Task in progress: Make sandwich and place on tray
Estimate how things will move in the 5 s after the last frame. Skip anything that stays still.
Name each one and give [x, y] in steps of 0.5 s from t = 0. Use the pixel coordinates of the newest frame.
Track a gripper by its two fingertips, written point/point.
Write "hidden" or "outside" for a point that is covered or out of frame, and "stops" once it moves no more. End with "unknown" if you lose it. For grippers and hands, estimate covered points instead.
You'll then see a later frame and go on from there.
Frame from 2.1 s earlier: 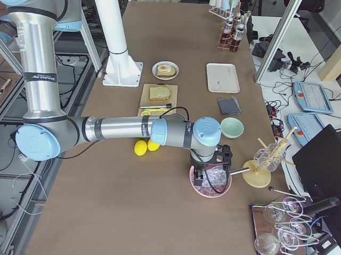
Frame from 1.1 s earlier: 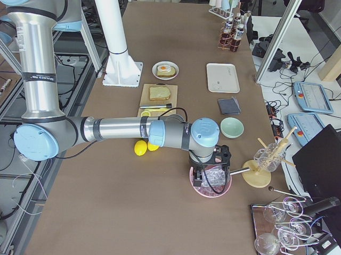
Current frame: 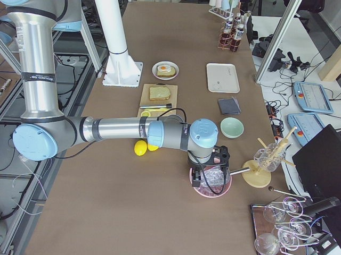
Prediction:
robot's left gripper: outside outside outside outside outside outside outside outside outside outside/[202, 1] [203, 11]/[203, 14]
robot's right gripper: [195, 162]/[195, 182] [195, 162]/[195, 182] [195, 162]/[195, 182] [196, 162]/[195, 182] [196, 162]/[195, 182] [196, 161]/[195, 181] [196, 161]/[195, 181] [196, 161]/[196, 181] [198, 156]/[199, 175] [202, 132]/[203, 149] [203, 117]/[204, 133]

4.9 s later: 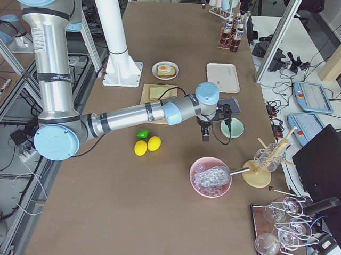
plain bread slice: [159, 93] [159, 93] [159, 93] [159, 93] [159, 93] [159, 93] [159, 93] [159, 93] [159, 92] [160, 86] [162, 75]
robot's left gripper: [203, 8]/[203, 10] [202, 17]/[203, 19] [201, 21]/[201, 23] stops
robot's right gripper: [203, 121]/[205, 137] [199, 107]/[198, 122] [187, 85]/[186, 99] [175, 82]/[174, 94] [166, 87]/[166, 95] [162, 92]/[161, 100] [160, 94]/[159, 100] [159, 96]/[159, 100] [160, 97]/[160, 98] [161, 91]/[161, 91] [163, 77]/[163, 77]

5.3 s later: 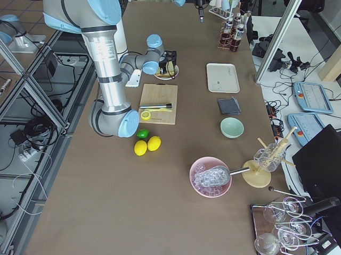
robot's left gripper: [200, 21]/[201, 23] [200, 21]/[201, 24] [200, 22]/[201, 24] [200, 23]/[200, 26] [200, 23]/[200, 26] [199, 27]/[200, 29] [192, 38]/[193, 40] [183, 48]/[183, 51] [175, 57]/[175, 59] [169, 61]/[169, 63] [167, 62]/[167, 64]
robot's right gripper: [165, 72]/[165, 73] [165, 70]/[165, 71] [168, 69]/[168, 70] [168, 71]/[168, 72] [169, 69]/[168, 72] [172, 62]/[171, 72] [180, 63]/[178, 74] [185, 66]/[183, 78] [188, 70]/[187, 81] stops

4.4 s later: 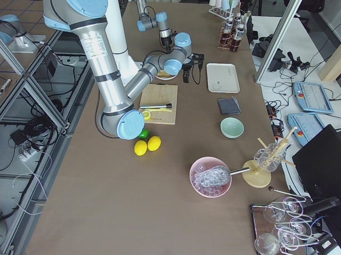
plain bread slice: [167, 67] [167, 67] [167, 67] hidden hidden hidden hidden hidden [223, 70] stops
round white plate: [165, 71] [165, 71] [165, 71] hidden hidden hidden hidden hidden [222, 73] stops
bread slice with fried egg: [166, 71] [166, 71] [166, 71] hidden hidden hidden hidden hidden [222, 74] stops
robot's left gripper: [170, 60]/[170, 62] [167, 62]/[167, 64] [167, 63]/[166, 64] [166, 63]/[166, 64] [166, 63]/[166, 63] [177, 56]/[177, 56] [193, 56]/[193, 56] [204, 64]/[205, 64] [213, 67]/[213, 67] stops

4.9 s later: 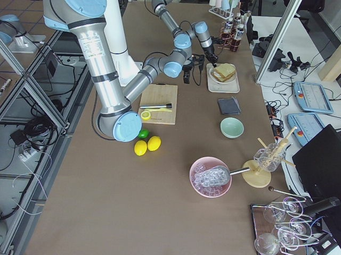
robot's left gripper: [214, 67]/[214, 67] [213, 66]/[216, 67] [211, 61]/[214, 63] [203, 48]/[208, 50] [199, 32]/[201, 36] [204, 9]/[204, 14] outside outside outside stops
robot's right gripper: [189, 71]/[188, 83] [189, 71]/[188, 83] [189, 71]/[188, 83] [191, 72]/[190, 84] [195, 87]/[195, 99] [197, 109]/[199, 121] [196, 139]/[198, 155] [186, 153]/[187, 172] [182, 158]/[182, 177] [184, 159]/[183, 178] [184, 159]/[184, 178]

